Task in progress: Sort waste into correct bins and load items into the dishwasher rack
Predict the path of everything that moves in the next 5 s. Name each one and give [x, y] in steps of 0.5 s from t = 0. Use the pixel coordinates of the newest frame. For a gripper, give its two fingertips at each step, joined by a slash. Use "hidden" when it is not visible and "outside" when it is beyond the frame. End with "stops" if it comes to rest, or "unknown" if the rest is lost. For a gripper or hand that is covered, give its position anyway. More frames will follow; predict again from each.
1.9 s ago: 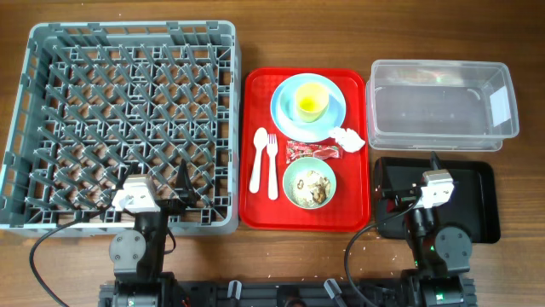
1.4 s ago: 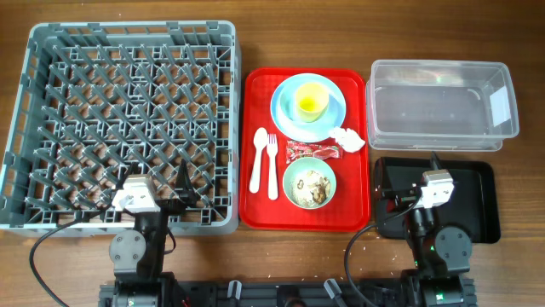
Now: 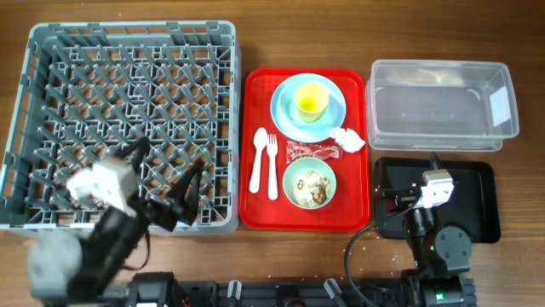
white plastic spoon: [258, 159] [258, 159] [258, 159] [258, 159] [258, 159] [258, 159] [258, 159] [259, 159] [260, 159] hidden [226, 155]
robot's left gripper: [147, 138]/[198, 158] [219, 147]/[219, 147] [257, 157]/[265, 157] [247, 155]/[283, 155] [264, 151]/[272, 151] [262, 158]/[269, 158] [259, 157]/[268, 157] [256, 151]/[262, 152] [258, 152]/[258, 152] [217, 118]/[217, 118] [201, 127]/[223, 127]

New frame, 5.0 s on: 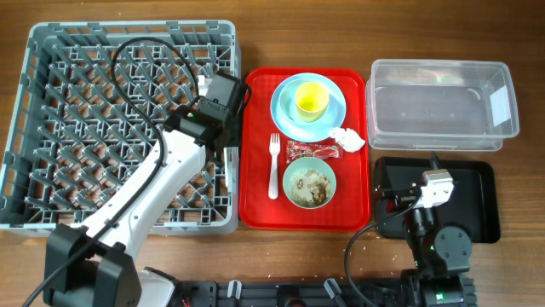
white plastic fork: [272, 166] [272, 166] [272, 166] [254, 160] [230, 153] [218, 147] [216, 155] [215, 160] stops
robot's left gripper: [201, 127]/[223, 127] [256, 142]/[268, 143] [270, 159]/[283, 160] [270, 160]/[271, 160] [223, 138]/[226, 138] [208, 130]/[214, 130] [197, 125]/[232, 123] [125, 118]/[170, 97] stops
robot's right gripper: [382, 158]/[429, 153] [382, 158]/[429, 153] [382, 158]/[429, 153] [382, 158]/[429, 153] [382, 158]/[429, 153] [382, 158]/[429, 153] [382, 158]/[429, 153] [364, 167]/[403, 155] [340, 144]/[371, 142] [396, 185]/[400, 188] [373, 184]/[388, 190]

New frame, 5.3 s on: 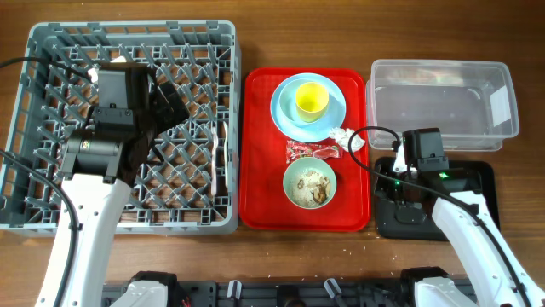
robot's right gripper: [374, 185]/[382, 187] [373, 179]/[379, 181] [374, 179]/[375, 180] [372, 178]/[372, 178] [368, 182]/[371, 182] [366, 154]/[376, 155] [333, 170]/[336, 170] [272, 193]/[283, 187] [283, 195]/[292, 190] [289, 203]/[290, 203] [328, 178]/[328, 178]

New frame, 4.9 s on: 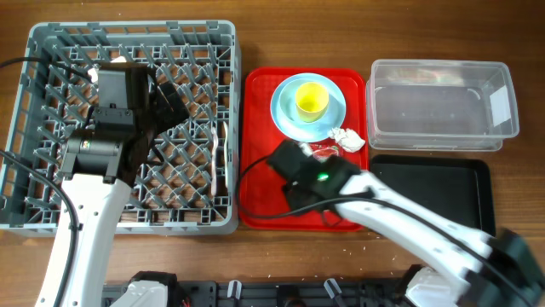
green bowl: hidden [422, 173] [422, 176] [421, 173] [424, 162] [423, 159] [396, 163] [335, 172] [295, 193] stops
rice and food scraps: hidden [422, 179] [427, 191] [424, 203] [419, 200] stops
robot's right gripper: [304, 193]/[304, 193] [398, 158]/[398, 158] [429, 162]/[429, 162] [433, 163]/[433, 163] [439, 155]/[439, 156] [440, 155]/[440, 155] [431, 150]/[431, 151] [295, 182]/[296, 182] [258, 177]/[290, 165] [326, 147]/[342, 143] [305, 156]/[330, 147]

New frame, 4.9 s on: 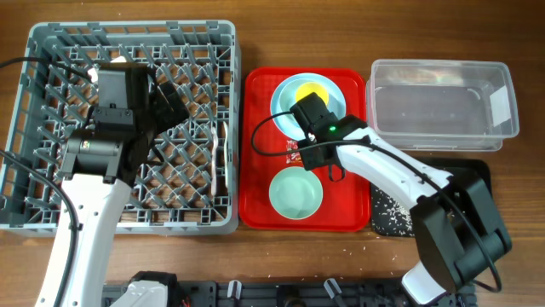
red candy wrapper: [313, 152] [313, 152] [344, 142] [374, 133] [404, 124] hidden [404, 124] stops
robot's right gripper: [308, 155]/[329, 149] [300, 158]/[327, 142] [306, 167]/[320, 159] [366, 116]/[366, 116] [392, 110]/[412, 112] [326, 147]/[342, 142] [336, 146]/[346, 142] [333, 143]/[351, 133] [337, 144]/[352, 137] [338, 143]/[354, 135] [352, 153]/[353, 153]

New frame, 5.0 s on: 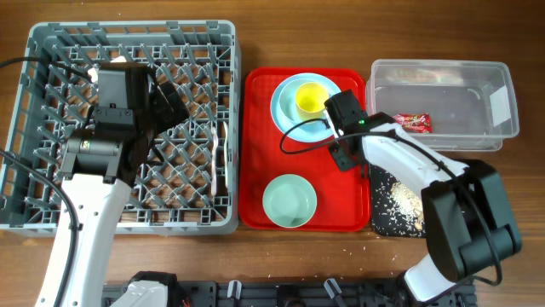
robot's left gripper: [126, 118]/[170, 96] [126, 118]/[170, 96] [126, 118]/[170, 96] [126, 118]/[170, 96] [126, 118]/[170, 96] [126, 118]/[170, 96] [126, 118]/[170, 96] [243, 157]/[243, 157] [309, 213]/[315, 216] [316, 206]/[321, 208] [310, 208]/[315, 211]
robot's right gripper: [352, 153]/[353, 153] [418, 91]/[419, 91] [394, 90]/[439, 92] [363, 85]/[393, 101] [368, 84]/[401, 98] [354, 102]/[388, 91] stops

